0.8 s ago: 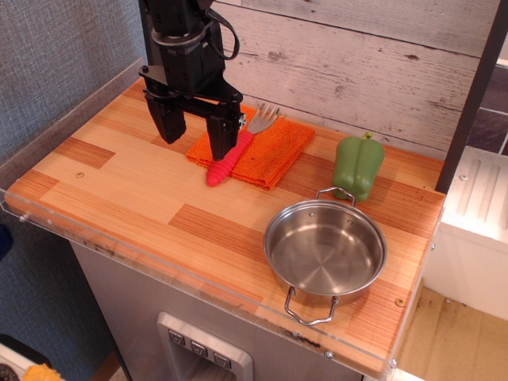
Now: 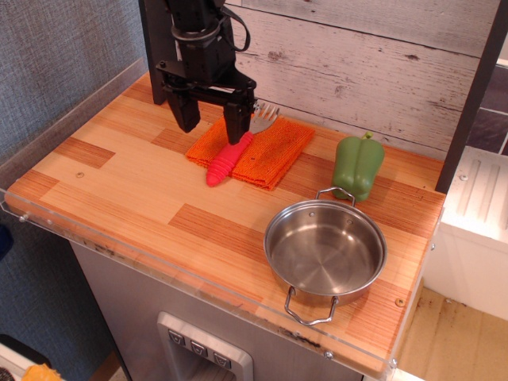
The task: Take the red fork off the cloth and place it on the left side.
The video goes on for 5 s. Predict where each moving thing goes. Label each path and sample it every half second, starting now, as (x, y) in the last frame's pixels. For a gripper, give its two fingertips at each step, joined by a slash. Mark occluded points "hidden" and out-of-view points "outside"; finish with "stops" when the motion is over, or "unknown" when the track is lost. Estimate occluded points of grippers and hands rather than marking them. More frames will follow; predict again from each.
fork with red handle: (240, 145) (240, 145) (240, 145) (240, 145) (240, 145) (239, 144) (214, 141) (152, 135) (90, 129) (98, 138) (107, 142)
black robot gripper: (189, 129)/(237, 142) (198, 136)/(245, 150) (194, 143)/(240, 157) (194, 146)/(240, 161) (200, 151)/(238, 164) (212, 156)/(234, 164) (187, 154)/(209, 161) (125, 149)/(147, 154) (63, 144)/(84, 147) (66, 146)/(93, 151) (71, 137)/(108, 145)

